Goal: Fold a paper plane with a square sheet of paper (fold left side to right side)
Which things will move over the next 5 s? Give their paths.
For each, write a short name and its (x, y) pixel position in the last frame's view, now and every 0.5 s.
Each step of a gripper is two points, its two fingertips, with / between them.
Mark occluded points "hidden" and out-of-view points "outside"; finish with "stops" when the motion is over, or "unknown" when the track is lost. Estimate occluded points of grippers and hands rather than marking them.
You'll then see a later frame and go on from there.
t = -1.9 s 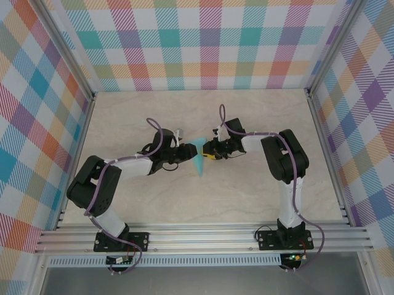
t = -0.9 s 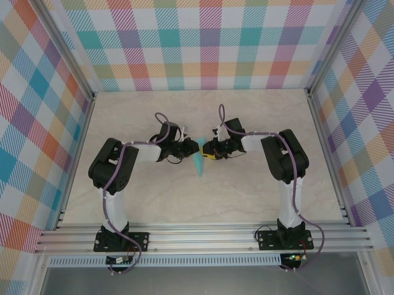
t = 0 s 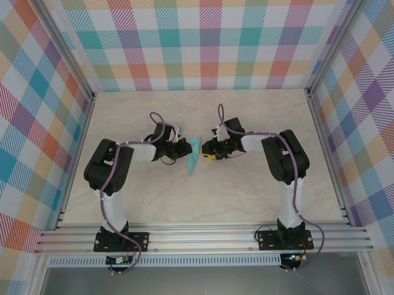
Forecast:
teal folded paper: (193, 152) (193, 152) (192, 151) (190, 151) (188, 150) (187, 151) (185, 153) (186, 153) (196, 146) (210, 152) (213, 153)
robot's left gripper: (192, 151)/(192, 151) (192, 149)/(192, 149) (192, 148)/(192, 148) (191, 146)/(191, 146) (189, 146)/(189, 146) (188, 147)/(188, 147) (183, 152)/(183, 152) (185, 149)/(185, 149) (203, 141)/(203, 141) (209, 151)/(215, 150) (207, 164)/(217, 167)
robot's right gripper: (200, 153)/(204, 156) (192, 162)/(203, 162) (192, 165)/(200, 164) (195, 166)/(202, 165) (191, 170)/(198, 167) (193, 172)/(197, 170) (194, 172)/(197, 170) (195, 171)/(204, 166) (216, 154)/(226, 155) (222, 153)/(230, 155) (221, 154)/(230, 156)

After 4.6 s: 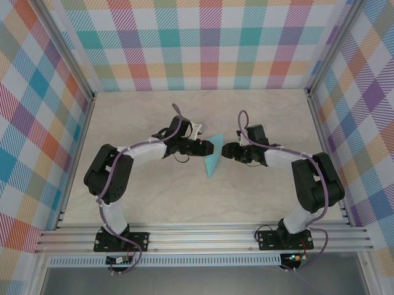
robot's left gripper: (207, 151)/(214, 151) (208, 168)/(218, 172) (208, 168)/(216, 171) (209, 168)/(214, 170) (210, 170)/(213, 171) (210, 169)/(212, 170) (210, 169)/(212, 169) (210, 169)/(213, 169) (204, 160)/(209, 159) (207, 152)/(212, 150) (211, 151)/(211, 150)
robot's right gripper: (222, 153)/(230, 155) (221, 154)/(230, 156) (222, 154)/(230, 157) (221, 155)/(230, 158) (223, 155)/(231, 158) (224, 152)/(229, 156) (215, 151)/(219, 154) stops

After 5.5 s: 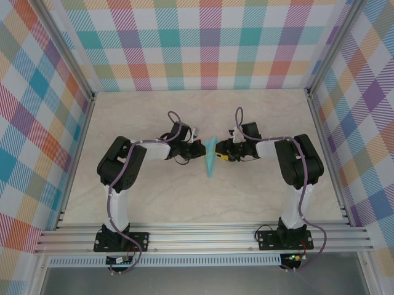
robot's left gripper: (206, 153)/(206, 153) (206, 152)/(206, 152) (206, 154)/(206, 154) (206, 154)/(206, 154) (206, 154)/(206, 154) (206, 154)/(206, 154) (206, 154)/(206, 154) (206, 153)/(206, 153) (201, 151)/(204, 150) (218, 164)/(220, 163) (216, 165)/(218, 165)
robot's right gripper: (213, 152)/(217, 155) (213, 152)/(217, 155) (214, 152)/(218, 155) (212, 141)/(214, 143) (208, 148)/(210, 149) (209, 150)/(211, 151) stops

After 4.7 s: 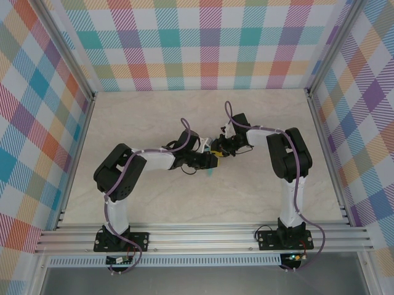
robot's left gripper: (217, 165)/(219, 165) (215, 169)/(217, 168) (213, 171)/(215, 171) (214, 176)/(216, 176) (212, 166)/(216, 166) (211, 168)/(214, 168) (211, 166)/(214, 166) (215, 167)/(218, 167) (213, 170)/(217, 170) (214, 172)/(218, 173) (215, 178)/(218, 179)

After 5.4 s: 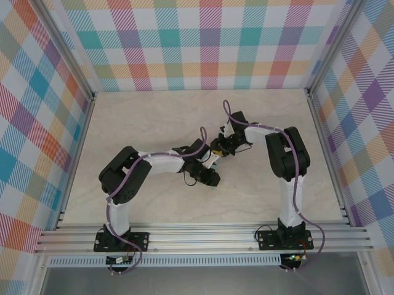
robot's right gripper: (210, 152)/(213, 153) (210, 152)/(213, 154) (224, 143)/(228, 145) (218, 165)/(218, 165) (215, 162)/(215, 162) (214, 157)/(214, 157) (219, 147)/(219, 147) (226, 138)/(226, 138) (218, 153)/(218, 153) (213, 154)/(213, 155) (213, 155)/(213, 155)

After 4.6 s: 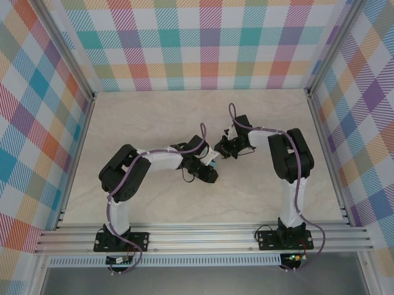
robot's left gripper: (213, 179)/(216, 180) (214, 177)/(217, 179) (213, 183)/(217, 184) (213, 186)/(216, 187) (213, 188)/(217, 190) (216, 175)/(219, 177) (215, 180)/(218, 181) (215, 183)/(218, 184) (215, 185)/(218, 187) (215, 186)/(218, 188) (213, 191)/(216, 192)

